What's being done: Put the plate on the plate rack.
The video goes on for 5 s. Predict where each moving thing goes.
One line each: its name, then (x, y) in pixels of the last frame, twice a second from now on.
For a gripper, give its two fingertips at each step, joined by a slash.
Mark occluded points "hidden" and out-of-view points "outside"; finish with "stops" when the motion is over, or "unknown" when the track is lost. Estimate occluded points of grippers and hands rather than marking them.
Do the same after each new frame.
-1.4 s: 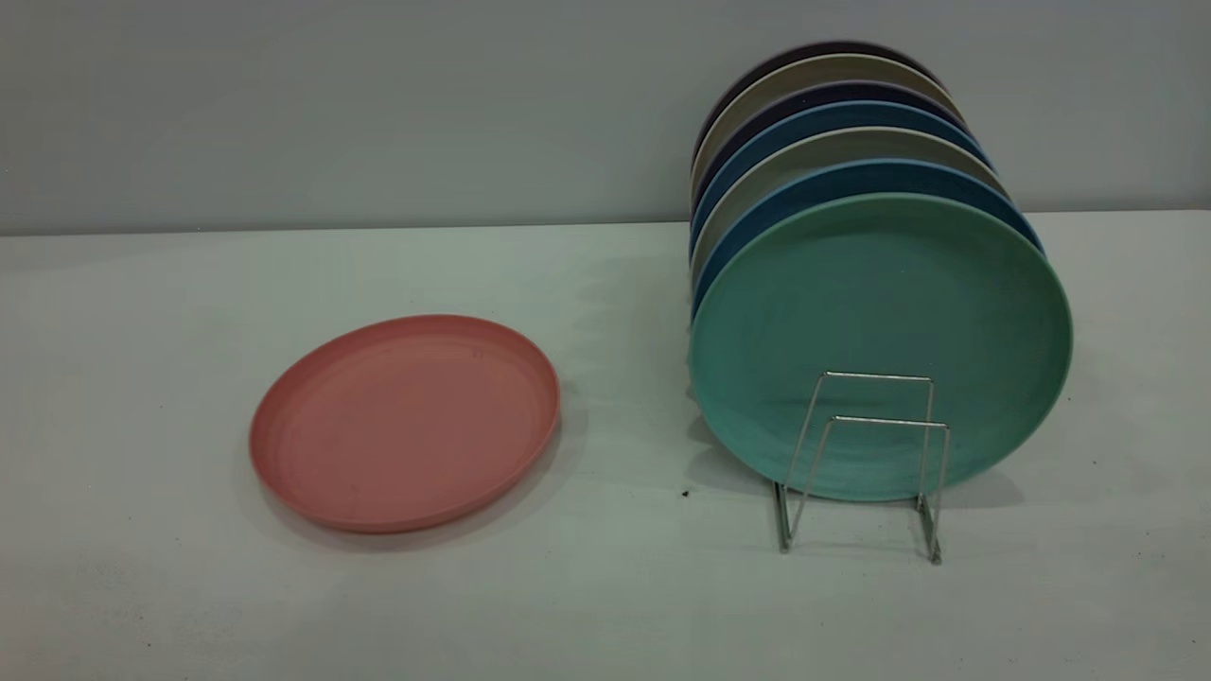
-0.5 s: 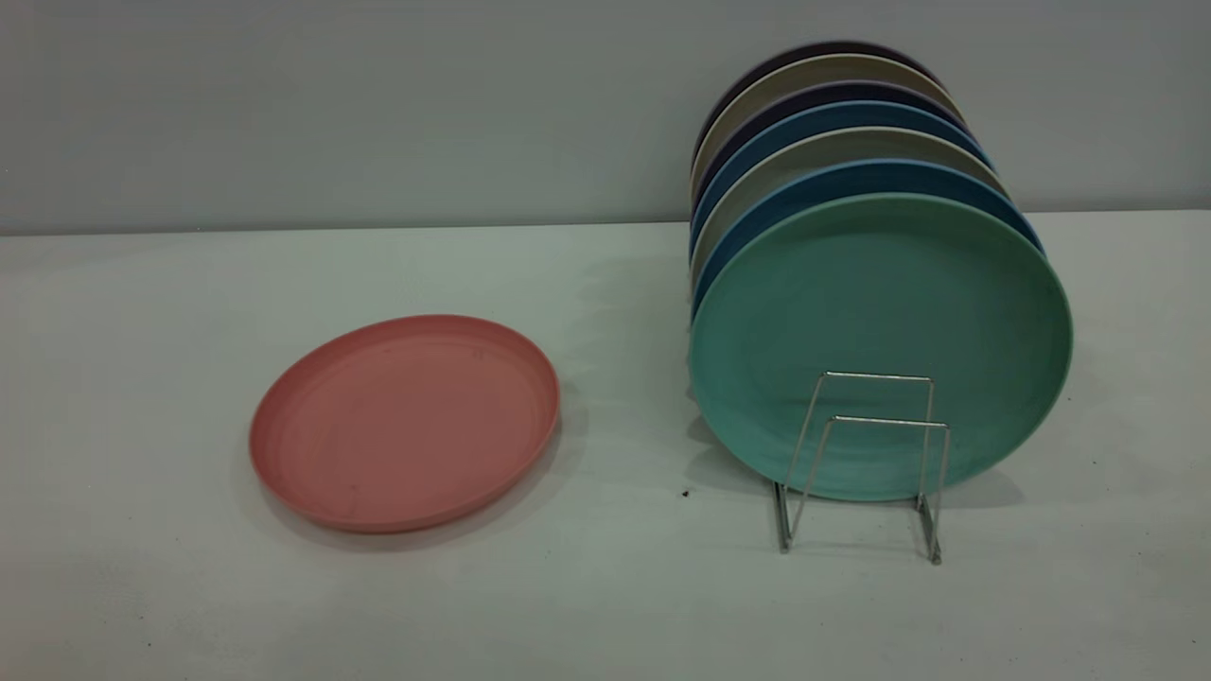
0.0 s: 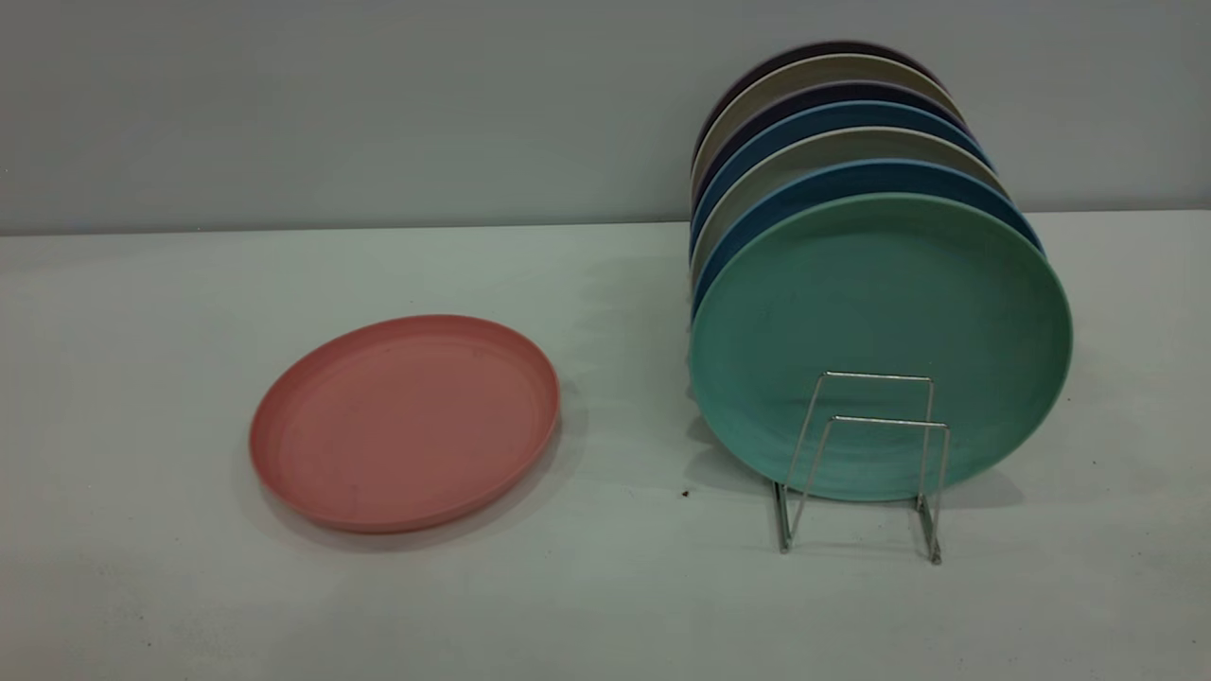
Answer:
pink plate: (405, 422) (405, 422) (405, 422) (405, 422) (405, 422) (405, 422) (405, 422) (405, 422) (405, 422) (404, 422) (414, 390)
robot's left gripper: outside outside outside outside (45, 281)/(90, 254) (139, 376)/(176, 348) (178, 421)/(214, 393) (225, 435)/(263, 411) (237, 424)/(263, 407) (251, 444)/(273, 429) (284, 429)/(286, 428)

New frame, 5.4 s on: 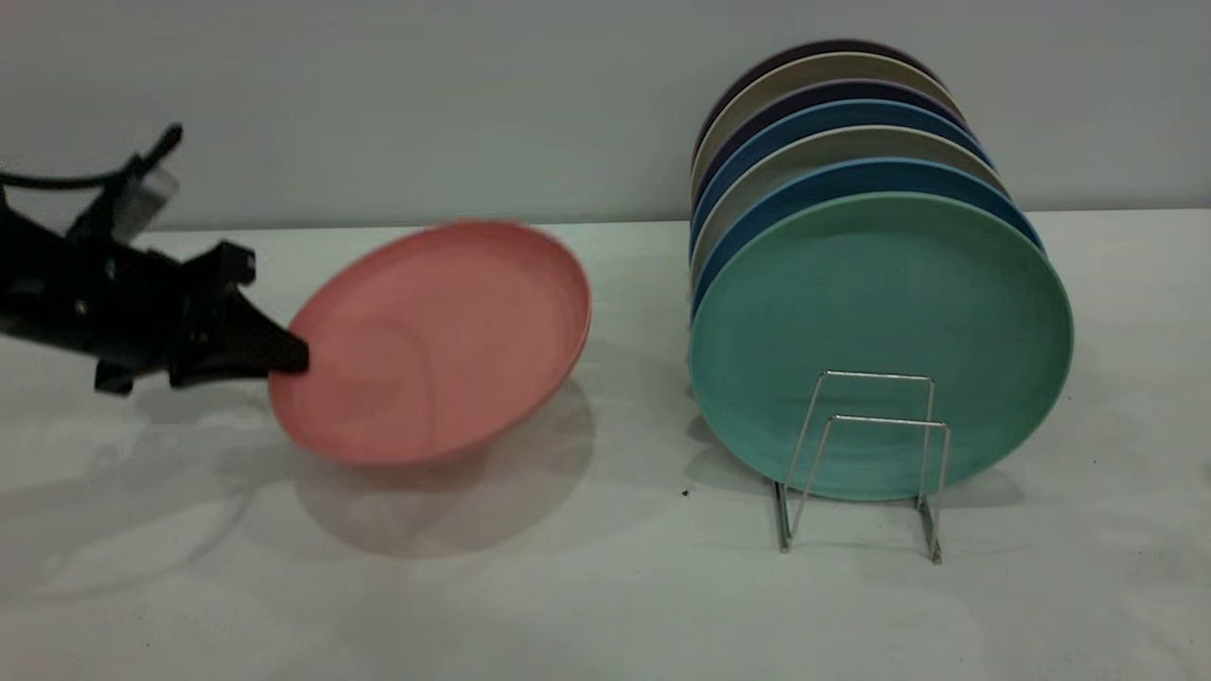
pink plate: (430, 342) (480, 342) (556, 369) (689, 462) (729, 483) (779, 500) (806, 511) (853, 501) (876, 444) (934, 317) (976, 209)
robot's left gripper: (298, 357)/(299, 356) (289, 324)/(291, 323) (409, 364)/(411, 363) (506, 418)/(508, 417) (525, 428)/(527, 427) (579, 470)/(581, 470) (598, 471)/(600, 471) (633, 465)/(635, 465) (611, 433)/(653, 418) (510, 293)/(550, 252) (480, 256)/(518, 213)
robot's right gripper: outside outside outside (1036, 393)/(1062, 409) (993, 453)/(1018, 466) (967, 502)/(991, 515) (938, 521)/(962, 532) (947, 527)/(963, 532) (948, 461)/(961, 461) (1056, 303)/(1071, 295) (1103, 165)/(1109, 145)

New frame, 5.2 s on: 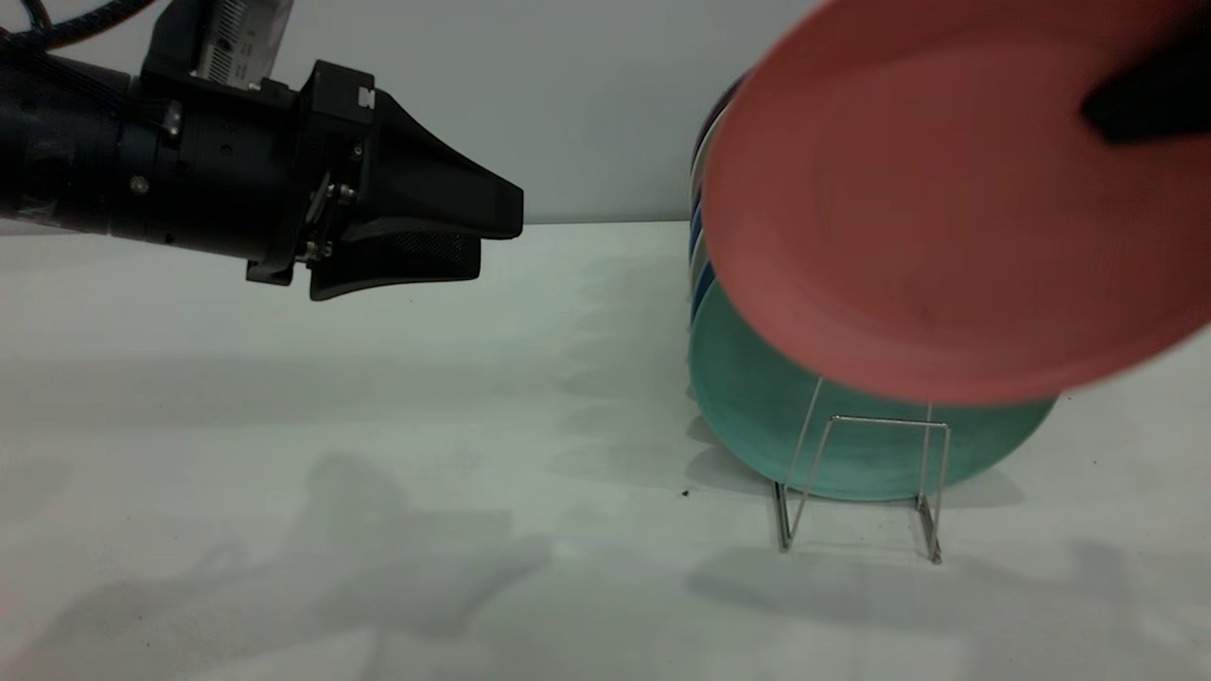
pink plate: (984, 183) (968, 148) (955, 171) (941, 194) (928, 226) (916, 275) (912, 296) (906, 324) (898, 364) (891, 399) (886, 400)
robot's left gripper: (479, 256)/(518, 213) (477, 258)/(516, 216) (476, 259)/(516, 217) (475, 259)/(515, 217) (474, 260)/(515, 218) (474, 260)/(515, 218) (474, 260)/(515, 218) (474, 260)/(515, 218) (475, 259)/(513, 219) (476, 258)/(513, 220) (439, 178)/(477, 142)
robot's right gripper: (1105, 110)/(1110, 88) (1070, 83)/(1074, 62) (1033, 105)/(1039, 86) (1019, 147)/(1025, 129) (1007, 173)/(1012, 156) (986, 235)/(990, 219) (981, 251)/(985, 234) (976, 261)/(984, 227) (973, 264)/(981, 228) (967, 247)/(984, 185) outside

